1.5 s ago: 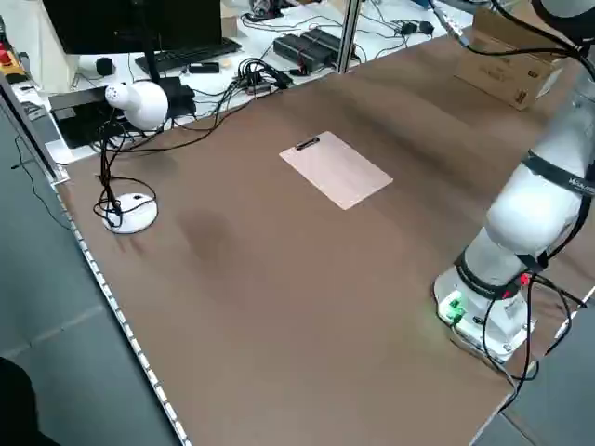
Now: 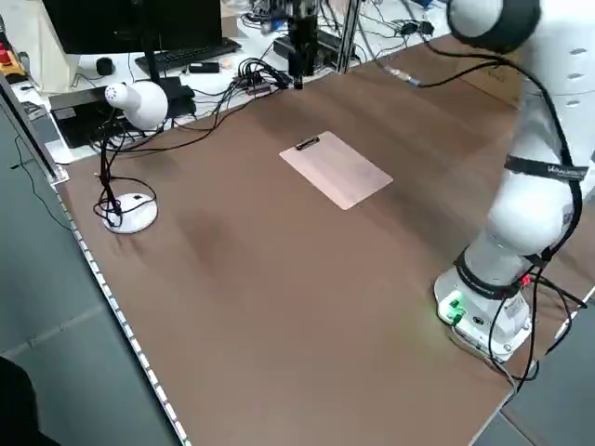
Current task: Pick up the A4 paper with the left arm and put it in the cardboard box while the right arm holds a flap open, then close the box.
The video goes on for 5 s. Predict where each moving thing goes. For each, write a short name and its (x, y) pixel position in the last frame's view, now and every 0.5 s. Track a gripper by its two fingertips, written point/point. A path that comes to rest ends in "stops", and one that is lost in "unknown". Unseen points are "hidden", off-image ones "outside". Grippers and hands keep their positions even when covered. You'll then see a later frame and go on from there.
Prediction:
pink A4 paper with black clip: (337, 170) (337, 170) (337, 170) (337, 170) (335, 169) (334, 168) (333, 167) (331, 167) (327, 162) (324, 156) (324, 138)
brown cardboard box: (516, 59) (518, 58) (519, 57) (521, 56) (516, 58) (511, 59) (507, 63) (496, 71) (479, 79) (462, 88) (453, 100)
left gripper: (297, 88)/(308, 75) (298, 108)/(308, 101) (298, 128)/(309, 126) (298, 148)/(310, 151) (298, 146)/(308, 148) (298, 145)/(306, 145) (297, 145)/(306, 144) (297, 144)/(305, 143) (295, 136)/(304, 134) (293, 127)/(302, 125) (294, 108)/(303, 105)

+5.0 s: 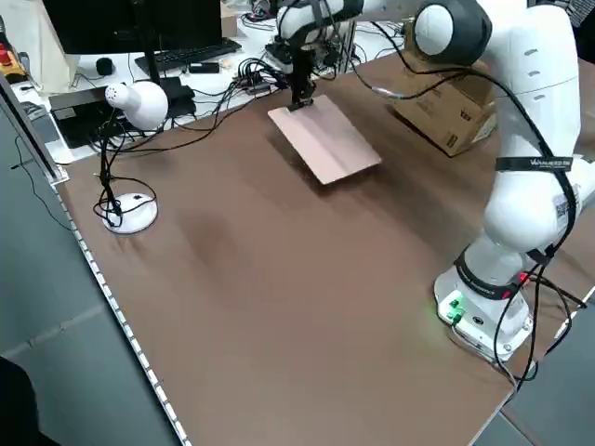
pink A4 paper with black clip: (324, 138) (330, 121) (335, 104) (353, 83) (390, 57) (426, 38) (461, 27) (471, 26) (465, 33) (459, 41) (459, 49)
left gripper: (294, 108)/(303, 105) (296, 90)/(306, 87) (299, 72)/(308, 70) (314, 51)/(323, 49) (348, 26)/(357, 24) (368, 11)/(377, 8) outside outside outside (422, 11)/(430, 8) (422, 20)/(430, 18)

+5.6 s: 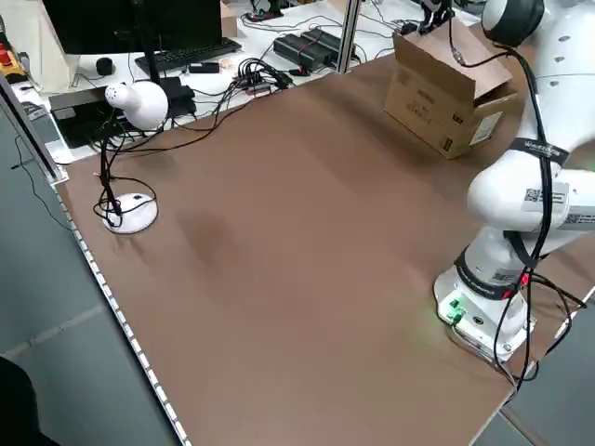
pink A4 paper with black clip: (458, 58) (458, 64) (458, 70) (456, 77) (455, 82) hidden hidden hidden hidden hidden hidden
left gripper: (421, 32)/(430, 30) (424, 38)/(434, 36) (427, 45)/(436, 42) (430, 50)/(439, 49) (431, 54)/(441, 55) (427, 52)/(441, 59) (408, 45)/(419, 48) (385, 36)/(391, 34) (385, 49)/(390, 46) (402, 65)/(406, 61) (421, 62)/(426, 59)

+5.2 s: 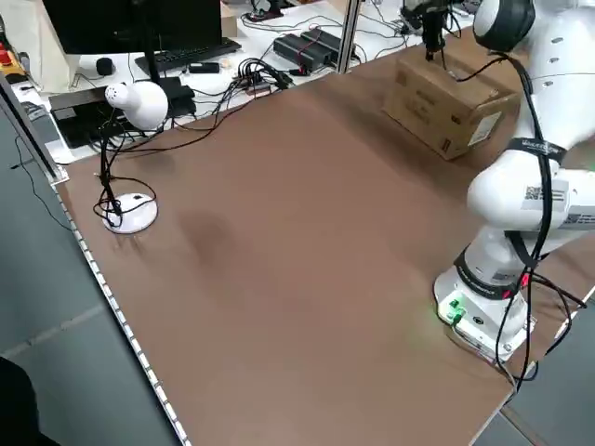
left gripper: (429, 60)/(433, 58) (424, 60)/(429, 57) (408, 57)/(415, 53) (375, 48)/(385, 44) (342, 40)/(355, 35) (324, 33)/(341, 26) (311, 27)/(332, 17) (311, 27)/(338, 17) (316, 30)/(346, 18) (320, 32)/(351, 19) (319, 32)/(351, 20)
right gripper: outside outside outside outside (481, 85)/(485, 84) (478, 89)/(483, 89) (475, 95)/(480, 95) (472, 74)/(485, 74) (474, 45)/(491, 45) outside outside

